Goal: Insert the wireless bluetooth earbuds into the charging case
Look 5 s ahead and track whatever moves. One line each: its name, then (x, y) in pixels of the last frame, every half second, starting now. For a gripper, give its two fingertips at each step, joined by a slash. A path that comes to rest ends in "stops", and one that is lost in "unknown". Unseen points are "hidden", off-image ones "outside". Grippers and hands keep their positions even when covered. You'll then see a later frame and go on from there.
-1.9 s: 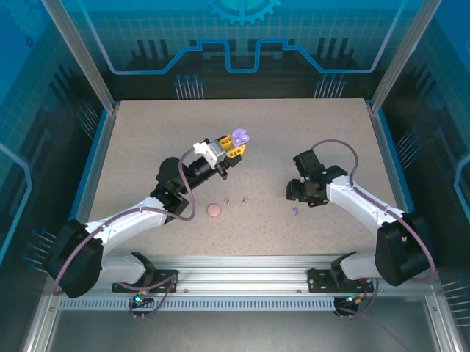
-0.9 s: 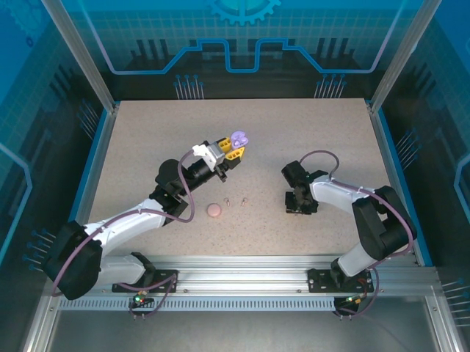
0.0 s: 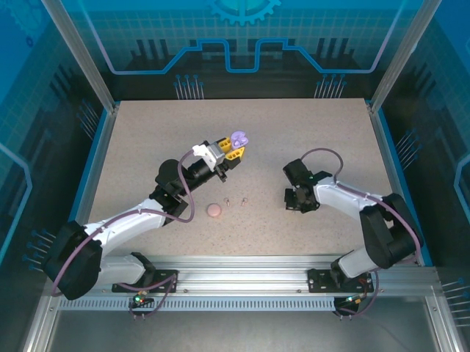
robot's right gripper: (293, 205)/(296, 205) (286, 168)/(289, 168) (266, 134)/(270, 133) (251, 131)/(254, 129) (248, 135)/(251, 133) (247, 137)/(250, 136) (246, 141)/(252, 137) (255, 137)/(274, 127) (257, 135)/(278, 128) (250, 148)/(271, 140) (254, 143)/(272, 136)

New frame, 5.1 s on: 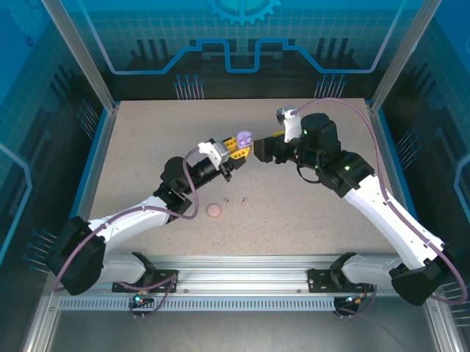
purple charging case: (245, 140) (245, 140) (247, 143) (251, 147) (255, 152) (266, 164) (273, 171) (274, 170) (275, 175) (276, 178) hidden
robot's left gripper: (245, 142)/(248, 147) (245, 142)/(248, 147) (246, 143)/(249, 147) (249, 146)/(252, 151) (250, 148)/(254, 152) (268, 170)/(271, 173) (273, 170)/(276, 174) (274, 169)/(277, 172) (275, 174)/(278, 177) (275, 182)/(279, 183) (278, 182)/(282, 182)
robot's right gripper: (255, 142)/(273, 136) (266, 127)/(284, 124) (245, 117)/(263, 117) (246, 127)/(264, 125) (275, 135)/(294, 137) (295, 159)/(313, 166) (284, 156)/(301, 164) (268, 159)/(284, 166) (296, 157)/(313, 170) (306, 157)/(322, 171) (305, 157)/(322, 171)

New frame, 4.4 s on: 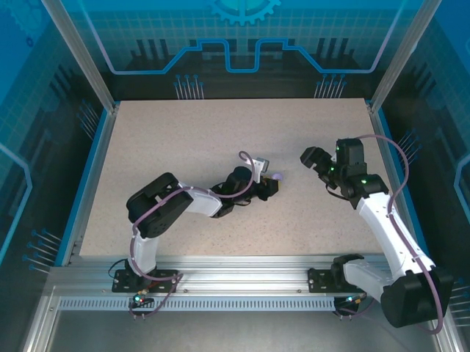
pink charging case: hidden hidden hidden (214, 210) (214, 210) (214, 210) (214, 210) (214, 210) (213, 210) (212, 210) (223, 187)
robot's left gripper: (275, 181)/(279, 183) (278, 181)/(282, 181) (276, 183)/(280, 183) (269, 183)/(279, 182) (241, 153)/(258, 151) (200, 143)/(222, 140) (163, 132)/(184, 124) (150, 135)/(170, 124) (152, 135)/(170, 124) (155, 134)/(172, 124) (164, 139)/(179, 131)
robot's right gripper: (306, 156)/(322, 170) (305, 157)/(322, 171) (305, 157)/(322, 171) (306, 158)/(322, 172) (296, 163)/(314, 176) (247, 182)/(268, 188) (210, 196)/(231, 200) (206, 205)/(226, 209) (207, 208)/(224, 211) (209, 209)/(219, 211) (211, 199)/(222, 202)

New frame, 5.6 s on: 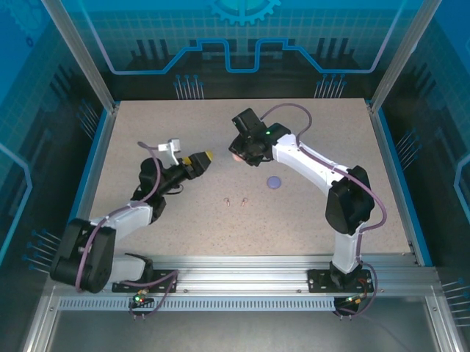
pink charging case: (239, 155) (233, 152) (229, 150) (227, 150) (225, 150) (224, 150) (224, 149) (232, 150) (243, 154) stops
robot's left gripper: (199, 156)/(211, 153) (220, 162)/(227, 162) (224, 156)/(230, 157) (225, 153)/(229, 154) (224, 152)/(228, 152) (224, 151)/(227, 151) (225, 150)/(227, 150) (231, 153)/(233, 154) (242, 156)/(243, 157) stops
robot's right gripper: (236, 150)/(244, 156) (229, 146)/(237, 153) (225, 146)/(233, 153) (223, 145)/(231, 153) (221, 145)/(229, 152) (221, 144)/(229, 152) (220, 139)/(233, 151) (264, 132)/(280, 145) (265, 153)/(280, 153) (248, 160)/(260, 155) (255, 153)/(265, 151)

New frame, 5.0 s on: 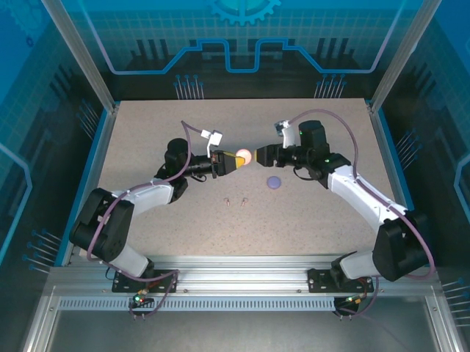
pink charging case: (244, 157) (243, 156) (243, 156) (243, 156) (243, 155) (242, 155) (242, 155) (242, 155) (244, 151) (249, 145) (256, 139)
robot's left gripper: (242, 159)/(243, 160) (242, 159)/(243, 160) (242, 159)/(243, 160) (241, 159)/(242, 160) (241, 159)/(242, 160) (242, 158)/(243, 160) (241, 158)/(242, 159) (241, 158)/(242, 159) (240, 156)/(242, 159) (227, 133)/(234, 144) (228, 113)/(237, 129)
robot's right gripper: (255, 153)/(266, 151) (258, 153)/(269, 152) (245, 153)/(255, 151) (252, 153)/(261, 152) (256, 153)/(263, 151) (250, 159)/(256, 157) (248, 159)/(253, 157) (247, 156)/(249, 156) (249, 155)/(249, 155) (254, 140)/(255, 140) (265, 133)/(265, 133)

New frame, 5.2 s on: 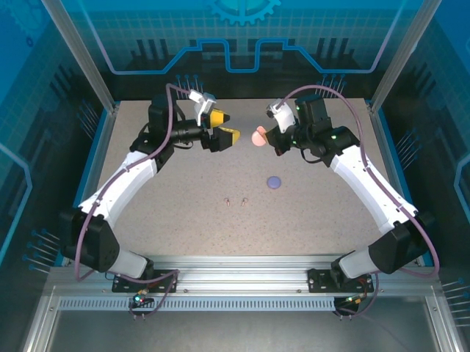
pink charging case: (259, 136) (250, 142) (248, 144) (247, 147) (247, 146) (248, 146) (249, 146) (235, 142) (220, 139) (204, 132) (197, 130)
robot's left gripper: (229, 118)/(239, 133) (239, 133)/(244, 142) (243, 145)/(246, 151) (245, 150)/(247, 154) (246, 150)/(247, 153) (248, 150)/(249, 153) (249, 150)/(250, 152) (245, 150)/(246, 152) (223, 142)/(225, 146) (205, 134)/(208, 137) (197, 131)/(201, 134)
robot's right gripper: (267, 134)/(268, 134) (258, 138)/(258, 138) (254, 139)/(255, 139) (253, 142)/(253, 142) (253, 142)/(253, 142) (254, 142)/(255, 142) (255, 142)/(255, 141) (255, 140)/(260, 135) (264, 139)/(280, 132) (243, 178)/(259, 176) (225, 192)/(237, 189)

